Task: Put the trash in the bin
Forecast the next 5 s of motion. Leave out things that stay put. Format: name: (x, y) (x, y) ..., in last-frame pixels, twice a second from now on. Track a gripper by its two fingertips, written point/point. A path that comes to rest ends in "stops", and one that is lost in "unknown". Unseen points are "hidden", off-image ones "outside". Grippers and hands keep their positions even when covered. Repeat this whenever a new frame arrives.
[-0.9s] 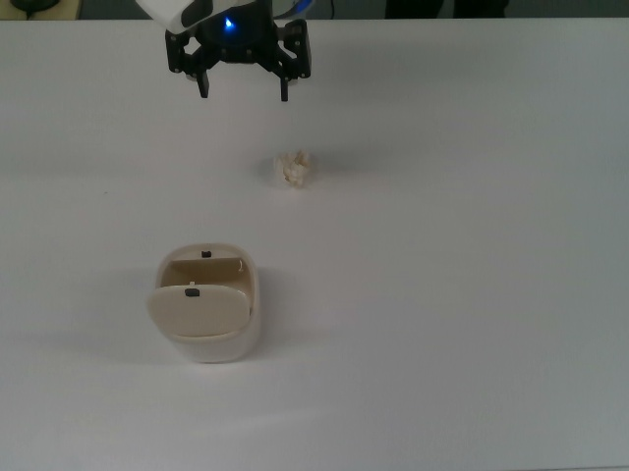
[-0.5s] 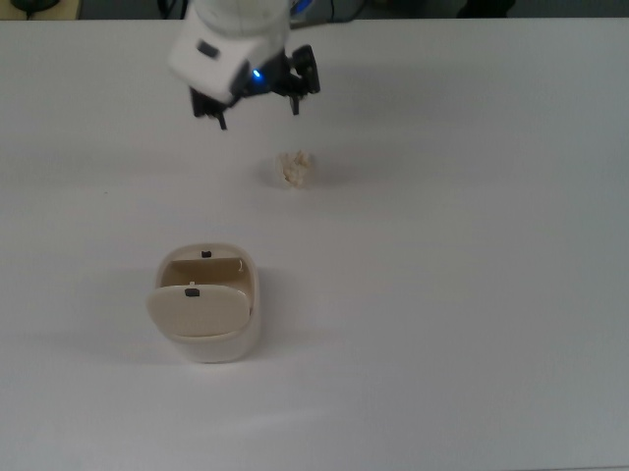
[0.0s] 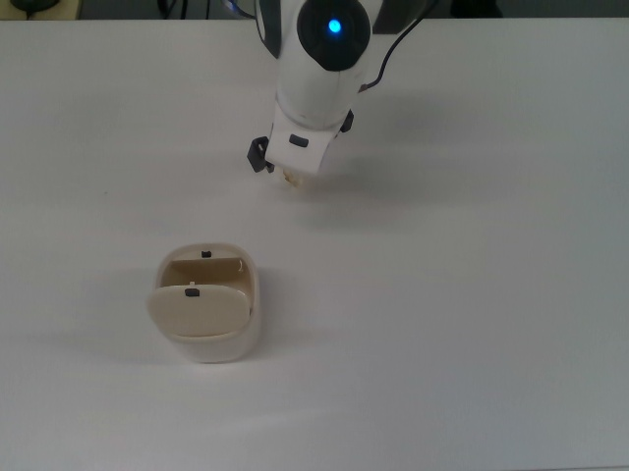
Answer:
crumpled paper ball: (293, 169) (293, 169) hidden (246, 167) (226, 207) (213, 265) hidden (209, 293) stops
gripper: (270, 166)/(321, 144) (269, 172)/(308, 152) (275, 168)/(289, 161) (237, 163)/(243, 162) (202, 196)/(208, 196) (191, 266)/(198, 267) (180, 251)/(227, 253) (207, 133)/(278, 135) (187, 49)/(263, 56) stops

